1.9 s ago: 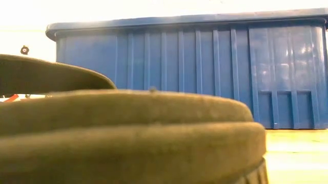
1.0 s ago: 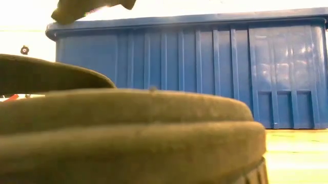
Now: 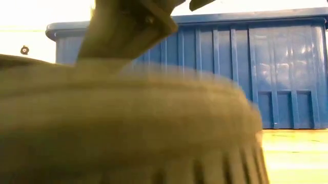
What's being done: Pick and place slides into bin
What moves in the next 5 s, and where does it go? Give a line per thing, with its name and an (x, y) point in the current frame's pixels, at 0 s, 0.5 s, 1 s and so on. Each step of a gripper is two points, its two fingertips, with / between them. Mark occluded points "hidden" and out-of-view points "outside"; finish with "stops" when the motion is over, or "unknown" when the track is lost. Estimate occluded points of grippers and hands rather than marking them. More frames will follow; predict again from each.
black slide sandal: (117, 126) (113, 131) (92, 69) (110, 10) hidden hidden hidden hidden (213, 6) hidden hidden
right gripper: (79, 84)/(90, 88) (45, 92)/(60, 89) (90, 43)/(102, 43) outside outside outside outside outside outside (222, 52)/(231, 54) (224, 70)/(234, 71)

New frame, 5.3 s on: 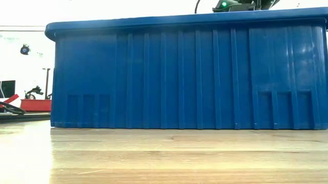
right gripper: (224, 77)/(234, 78) (220, 77)/(236, 78) (215, 77)/(238, 79) (208, 55)/(231, 59) (201, 33)/(223, 38) (238, 12)/(249, 19) (263, 1)/(267, 14) (264, 4)/(270, 28) (262, 6)/(268, 33) (264, 6)/(270, 34) (265, 13)/(271, 39)

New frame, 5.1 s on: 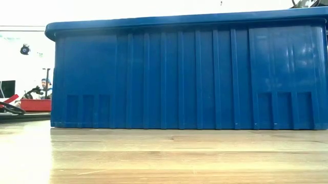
left gripper: outside (90, 0)/(87, 6) (95, 5)/(85, 24) (86, 15)/(80, 43) (81, 17)/(78, 47) (78, 18)/(76, 48) stops

